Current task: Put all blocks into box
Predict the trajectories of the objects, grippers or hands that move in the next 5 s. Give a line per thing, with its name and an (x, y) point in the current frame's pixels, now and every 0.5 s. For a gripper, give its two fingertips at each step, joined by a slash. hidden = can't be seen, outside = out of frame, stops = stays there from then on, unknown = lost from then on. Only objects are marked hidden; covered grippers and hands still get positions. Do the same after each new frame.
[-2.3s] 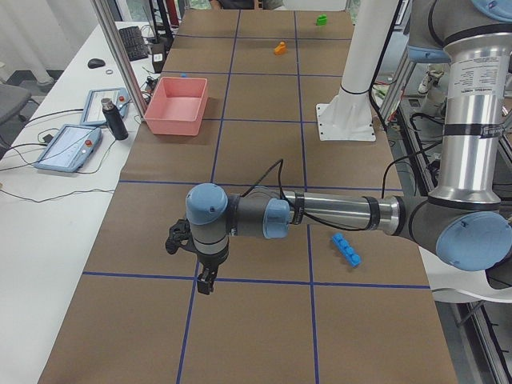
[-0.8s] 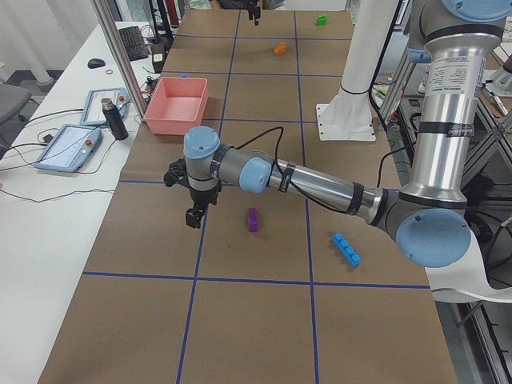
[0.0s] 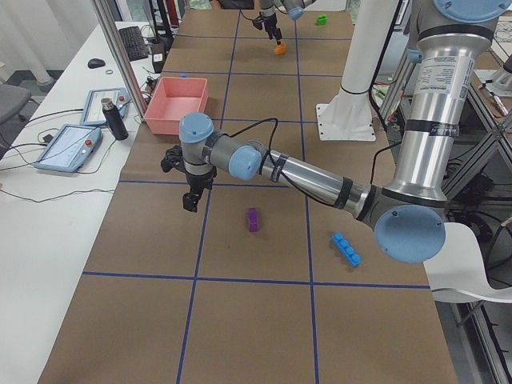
orange block: (280, 49) (278, 44) (276, 40) (274, 35) (260, 23) (242, 16) (227, 17) (218, 20) (211, 24) (202, 34) (193, 45)
purple block: (253, 220) (253, 220) (253, 220) (253, 220) (253, 220) (253, 220) (253, 220) (253, 220) (253, 220) (255, 213) (258, 204)
robot's left gripper: (194, 211)/(208, 190) (192, 208)/(206, 188) (191, 206)/(206, 186) (197, 201)/(212, 183) (207, 199)/(225, 185) (220, 212)/(240, 200) (237, 218)/(257, 207) (245, 219)/(264, 209) (246, 225)/(266, 215) (246, 229)/(265, 219) (252, 222)/(259, 218)
robot's right gripper: (280, 46)/(272, 41) (284, 51)/(277, 47) (284, 52)/(280, 50) (279, 40)/(276, 37) (267, 26)/(265, 24) (248, 21)/(248, 19) (231, 21)/(231, 19) (225, 27)/(225, 25) (217, 29)/(217, 28) (200, 39)/(201, 37) (196, 46)/(196, 44)

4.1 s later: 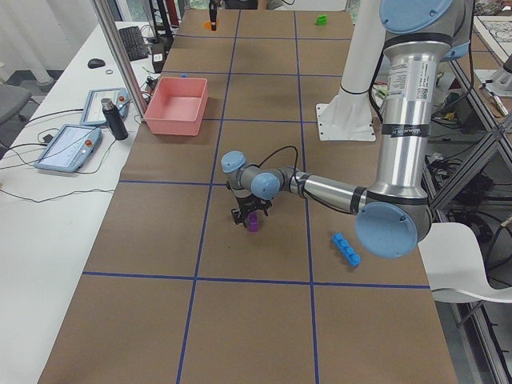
orange block: (210, 25) (200, 36) (191, 47) (182, 58) (182, 72) (183, 85) (183, 98) stops
purple block: (253, 220) (255, 211) (258, 203) (261, 194) (244, 164) (227, 134) (210, 103) (197, 97) (184, 91) (183, 97) (184, 104)
robot's left gripper: (246, 226)/(266, 216) (246, 228)/(264, 218) (252, 220)/(259, 215) (257, 200)/(264, 195) (250, 186)/(257, 181) (233, 146)/(238, 139) (210, 110)/(212, 103) (182, 100)/(183, 93) (183, 97)/(184, 91) (186, 102)/(186, 96) (182, 104)/(182, 99)
robot's right gripper: (215, 30)/(215, 29) (199, 40)/(199, 38) (195, 47)/(195, 45) (188, 63)/(187, 60) (188, 82)/(187, 79) (185, 75)/(187, 67) (190, 56)/(192, 48) (196, 52)/(195, 43) (192, 59)/(191, 50) (184, 64)/(187, 55) (182, 73)/(186, 64)

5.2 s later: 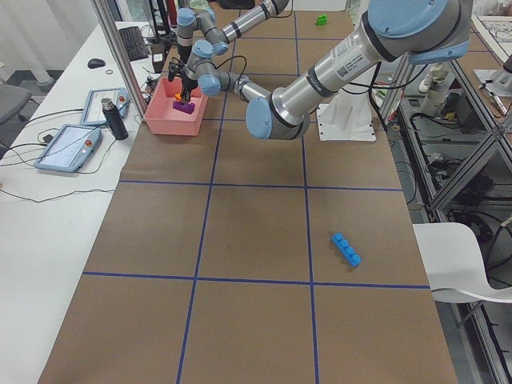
small blue block: hidden hidden hidden hidden hidden (172, 57) (173, 63) (171, 79) (168, 97) (164, 114) (164, 114)
robot's left gripper: (182, 104)/(182, 98) (182, 106)/(183, 92) (182, 106)/(183, 92) (182, 105)/(183, 91) (182, 101)/(183, 86) (183, 93)/(184, 78) (181, 97)/(184, 84) (191, 127)/(198, 115) (217, 161)/(227, 148) (245, 184)/(256, 170) (270, 208)/(283, 193)
robot's right gripper: (182, 75)/(186, 67) (183, 79)/(187, 70) (183, 82)/(186, 74) (185, 84)/(187, 77) (182, 81)/(184, 77) (173, 62)/(175, 59) (175, 64)/(176, 61) (176, 77)/(177, 74) (176, 77)/(178, 69) (180, 61)/(183, 53) (208, 37)/(209, 28)

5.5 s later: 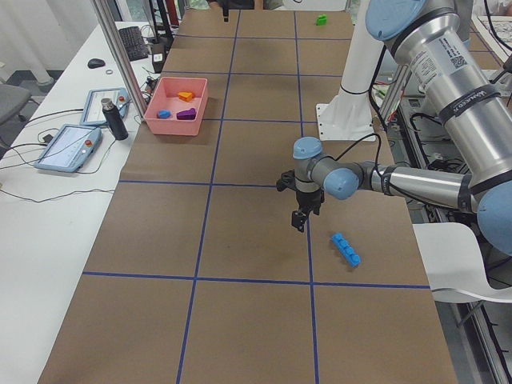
long blue block: (346, 250) (346, 250) (346, 250) (346, 250) (346, 250) (348, 239) (350, 221) (353, 204) hidden hidden hidden
robot's left gripper: (300, 231)/(315, 215) (324, 234)/(338, 218) (332, 238)/(345, 223) (334, 247)/(349, 233) (336, 253)/(351, 238) (340, 250)/(348, 242) (343, 239)/(347, 233) (347, 208)/(350, 201) (320, 176)/(323, 168) (284, 149)/(286, 141) (265, 131)/(268, 124)
robot's right gripper: (227, 22)/(227, 11) (240, 16)/(239, 5) (251, 11)/(248, 1) (258, 12)/(255, 3) (262, 10)/(259, 2) (269, 6)/outside (278, 2)/outside (287, 2)/outside (297, 4)/outside (301, 11)/(297, 5) (307, 16)/(302, 10)

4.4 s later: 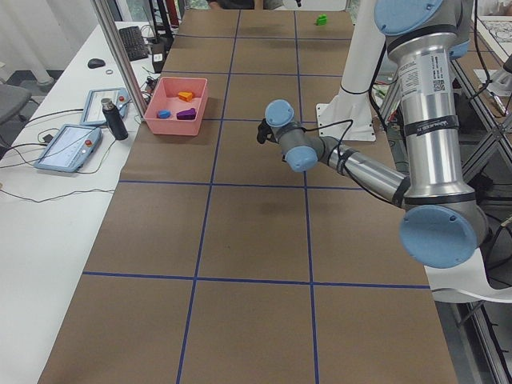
long blue block: hidden hidden hidden (245, 112) (235, 105) (227, 99) (223, 95) (217, 82) (202, 79) (192, 86) (188, 96)
green block: (322, 20) (322, 20) (322, 20) (322, 20) (322, 20) (322, 20) (322, 20) (319, 18) (313, 8) hidden hidden
robot's left gripper: (292, 156)/(295, 149) (270, 136)/(273, 129) (252, 123)/(255, 116) (238, 113)/(240, 106) (227, 104)/(229, 98) (223, 103)/(225, 96) (219, 99)/(221, 92) (215, 89)/(217, 82) (203, 78)/(203, 72) (185, 90)/(184, 84) (178, 94)/(177, 87)
robot's right gripper: (301, 9)/(297, 2) (305, 15)/(301, 9) (311, 17)/(307, 12) (316, 19)/(312, 15) (319, 21)/(315, 17) (321, 22)/(317, 19) (323, 23)/(321, 21) (321, 23)/(319, 21) (317, 15)/(315, 14) outside outside

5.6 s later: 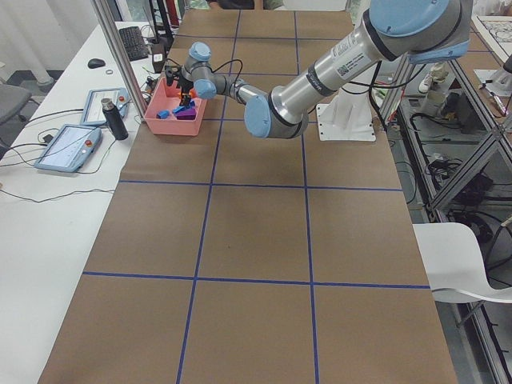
green block: hidden hidden hidden (201, 26) (191, 54) (184, 81) (197, 97) stops
robot's left gripper: (181, 106)/(178, 89) (169, 119)/(164, 102) (157, 130)/(152, 111) (150, 155)/(149, 134) (143, 171)/(144, 150) (143, 178)/(144, 156) (145, 187)/(153, 166) (152, 209)/(169, 190) (182, 224)/(200, 204) (199, 247)/(215, 225) (207, 264)/(221, 240)
robot's right gripper: outside outside outside (202, 26)/(202, 23) (184, 63)/(184, 60) (181, 76)/(183, 71) (188, 62)/(189, 54) (212, 36)/(211, 27) (227, 23)/(226, 15) (239, 8)/(241, 2) (257, 2)/outside

